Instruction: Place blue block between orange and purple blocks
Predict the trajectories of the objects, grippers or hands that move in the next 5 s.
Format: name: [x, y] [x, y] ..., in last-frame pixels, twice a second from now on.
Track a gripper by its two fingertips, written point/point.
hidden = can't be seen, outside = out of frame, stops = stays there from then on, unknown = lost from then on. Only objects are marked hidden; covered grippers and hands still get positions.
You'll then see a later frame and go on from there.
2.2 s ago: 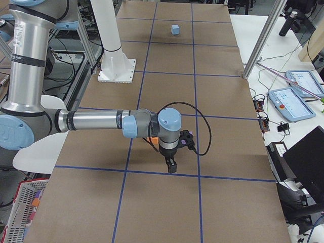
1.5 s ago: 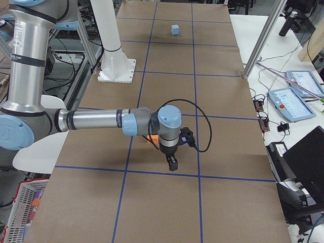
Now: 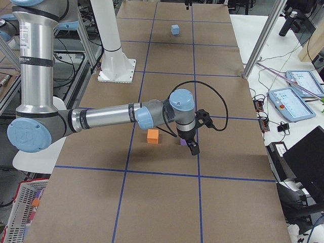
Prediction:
light blue block: [175, 30] [175, 30] [175, 30] [175, 30] [175, 30] [175, 30] [175, 30] [176, 30] [177, 30] [181, 35] [185, 41]
robot's left gripper: [190, 6]/[187, 10] [181, 19]/[181, 24] [178, 22]/[178, 27] [175, 23]/[176, 28] [175, 24]/[175, 29] [175, 25]/[175, 30] [173, 27]/[174, 31] [174, 28]/[174, 32] [176, 29]/[176, 32] [181, 31]/[180, 33] [184, 42]/[183, 45]

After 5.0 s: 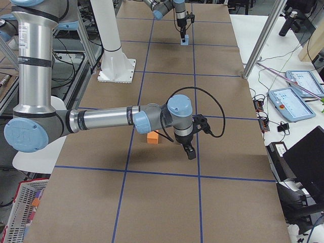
light blue block: [185, 40] [182, 52] [180, 63] [179, 70] stops
robot's left gripper: [184, 40]/[183, 43] [180, 58]/[179, 62] [179, 67]/[178, 71] [180, 64]/[179, 71] [189, 45]/[187, 51] [191, 24]/[189, 30] [192, 6]/[188, 12] outside outside stops
robot's right gripper: [182, 142]/[191, 157] [182, 142]/[190, 157] [182, 142]/[190, 157] [182, 140]/[190, 155] [190, 116]/[196, 131] [193, 78]/[194, 91] [185, 60]/[185, 70] [181, 58]/[181, 65] [180, 64]/[180, 71] [178, 67]/[178, 74] [179, 69]/[179, 74]

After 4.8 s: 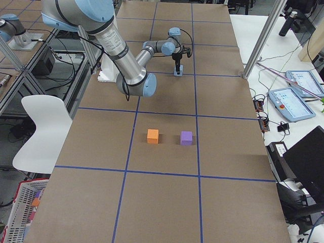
light blue block: [178, 70] [180, 69] [185, 78] [189, 89] [183, 105] [177, 121] [172, 136] stops
robot's right gripper: [178, 68]/[178, 74] [181, 68]/[181, 73] [189, 70]/[189, 76] [189, 88]/[191, 95] [179, 116]/[179, 124] [176, 129]/[175, 137] [173, 132]/[173, 140] [172, 133]/[172, 140] [171, 129]/[172, 141] [175, 127]/[176, 139] [183, 132]/[187, 146]

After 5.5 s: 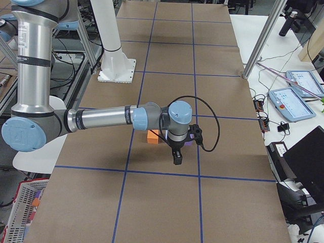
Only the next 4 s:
robot's right gripper: [171, 147]/[175, 163] [162, 158]/[167, 176] stops

